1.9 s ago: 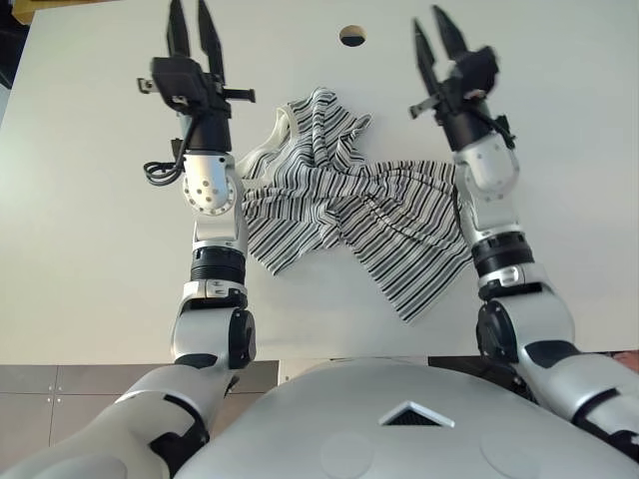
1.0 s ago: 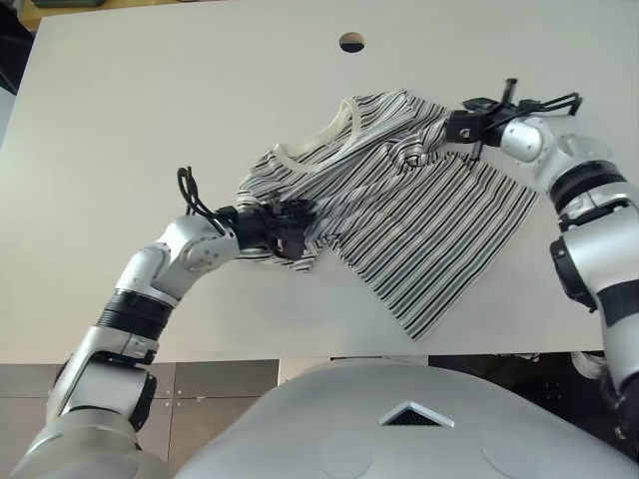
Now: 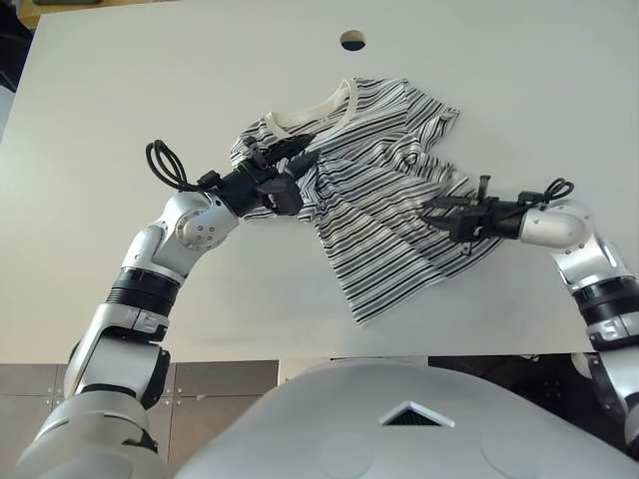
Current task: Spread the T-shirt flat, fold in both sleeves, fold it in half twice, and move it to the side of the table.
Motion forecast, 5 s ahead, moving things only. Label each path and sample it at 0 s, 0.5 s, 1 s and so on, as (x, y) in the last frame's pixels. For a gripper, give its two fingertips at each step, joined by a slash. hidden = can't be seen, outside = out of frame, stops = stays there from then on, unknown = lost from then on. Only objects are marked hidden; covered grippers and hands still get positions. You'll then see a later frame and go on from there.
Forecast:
black-and-white striped T-shirt: (373, 191) (371, 211) (368, 228) (368, 228) (369, 228) (368, 228) (355, 225) (352, 224) (360, 226) stops
left gripper: (316, 135)/(321, 153) (277, 123)/(288, 137) (230, 130)/(249, 140) (216, 187)/(237, 191) (240, 211)/(250, 213) (233, 209)/(238, 212) (206, 181)/(209, 184) (235, 157)/(239, 160) (302, 145)/(307, 149) (308, 127)/(320, 127) (263, 64)/(284, 64)
right gripper: (421, 203)/(418, 218) (429, 174)/(424, 192) (433, 150)/(426, 170) (426, 151)/(419, 172) (424, 156)/(417, 176) (423, 158)/(416, 178) (415, 156)/(410, 176) (409, 156)/(403, 175) (406, 158)/(400, 177) (454, 116)/(441, 131) (476, 125)/(460, 138)

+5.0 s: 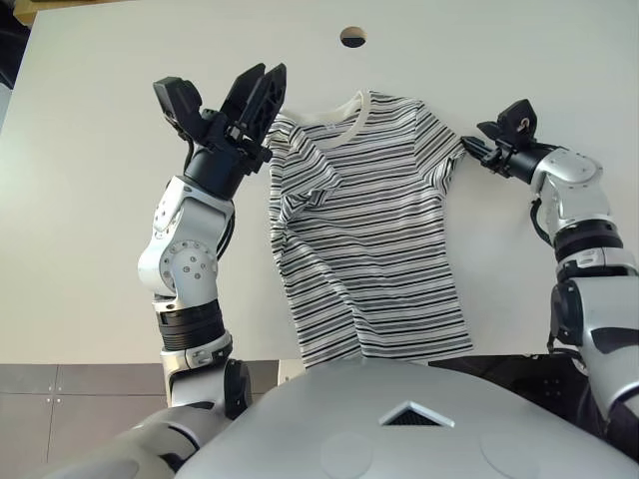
left gripper: (263, 64)/(284, 64) (260, 70)/(280, 68) (262, 75)/(281, 72) (267, 77)/(286, 74) (269, 79)/(288, 76) (278, 82)/(297, 80) (278, 81)/(296, 80) (280, 80)/(298, 78) (264, 92)/(288, 106) (276, 156)/(294, 182) (303, 201)/(312, 228)
right gripper: (476, 125)/(460, 138) (467, 130)/(452, 144) (464, 131)/(449, 145) (466, 127)/(454, 141) (462, 129)/(455, 138) (455, 120)/(452, 126) (393, 133)/(390, 139) (364, 142)/(360, 150) (395, 106)/(389, 119) (385, 131)/(384, 145) (366, 152)/(369, 164)

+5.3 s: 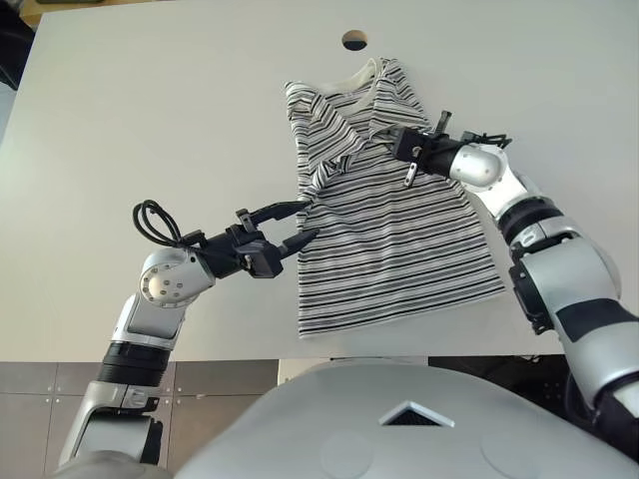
black-and-white striped T-shirt: (382, 208) (381, 207) (381, 207) (381, 207) (381, 207) (381, 207) (374, 204) (365, 200) (357, 184) (353, 177) (353, 180)
left gripper: (312, 203)/(321, 230) (291, 251)/(290, 281) (294, 289)/(284, 318) (311, 291)/(301, 318) (320, 299)/(313, 316) (319, 312)/(316, 317) (299, 253)/(299, 259) (274, 177)/(276, 185) (253, 147)/(261, 154) (287, 158)/(294, 170) (322, 182)/(323, 195)
right gripper: (377, 132)/(379, 143) (463, 114)/(457, 137) (495, 223)/(500, 244) (478, 266)/(491, 283) (464, 282)/(476, 293) (462, 286)/(471, 293) (449, 225)/(453, 234) (433, 150)/(432, 160) (428, 105)/(419, 118) (405, 104)/(398, 120) (383, 141)/(383, 159)

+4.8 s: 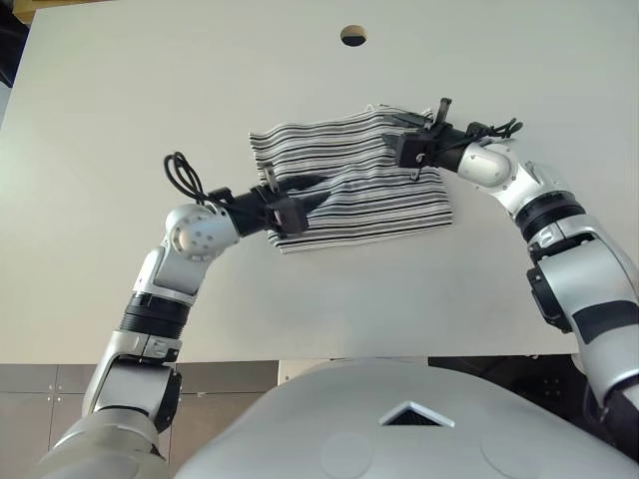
black-and-white striped T-shirt: (353, 177) (351, 185) (351, 219) (351, 219) (355, 219) (358, 219) (360, 220) (373, 270) (367, 237) (366, 223) (379, 204)
left gripper: (329, 177)/(332, 193) (312, 190)/(310, 199) (302, 150)/(296, 160) (278, 211)/(274, 234) (297, 241)/(291, 268) (312, 258)/(306, 274) (321, 269)/(316, 275) (329, 316)/(321, 323) (313, 237)/(307, 249) (273, 197)/(277, 210) (241, 165)/(254, 178)
right gripper: (383, 117)/(381, 136) (383, 179)/(385, 195) (354, 200)/(355, 220) (445, 211)/(443, 246) (425, 229)/(432, 261) (400, 246)/(413, 264) (398, 258)/(410, 265) (417, 299)/(431, 304) (410, 238)/(421, 252) (426, 173)/(424, 187) (438, 121)/(425, 134)

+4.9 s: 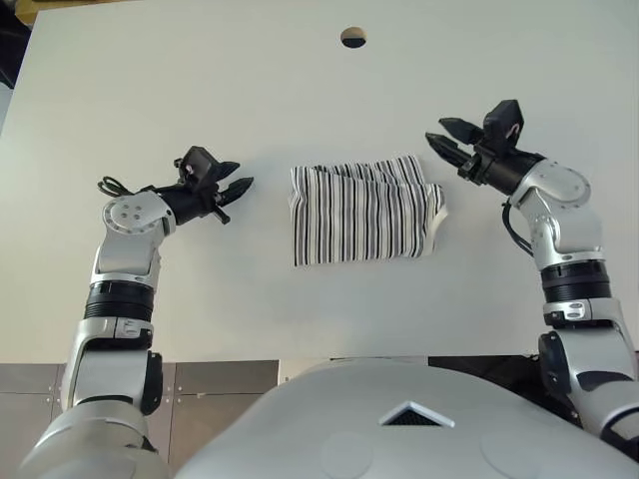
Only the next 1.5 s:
black-and-white striped T-shirt: (365, 212) (432, 175) (499, 139) (539, 118)

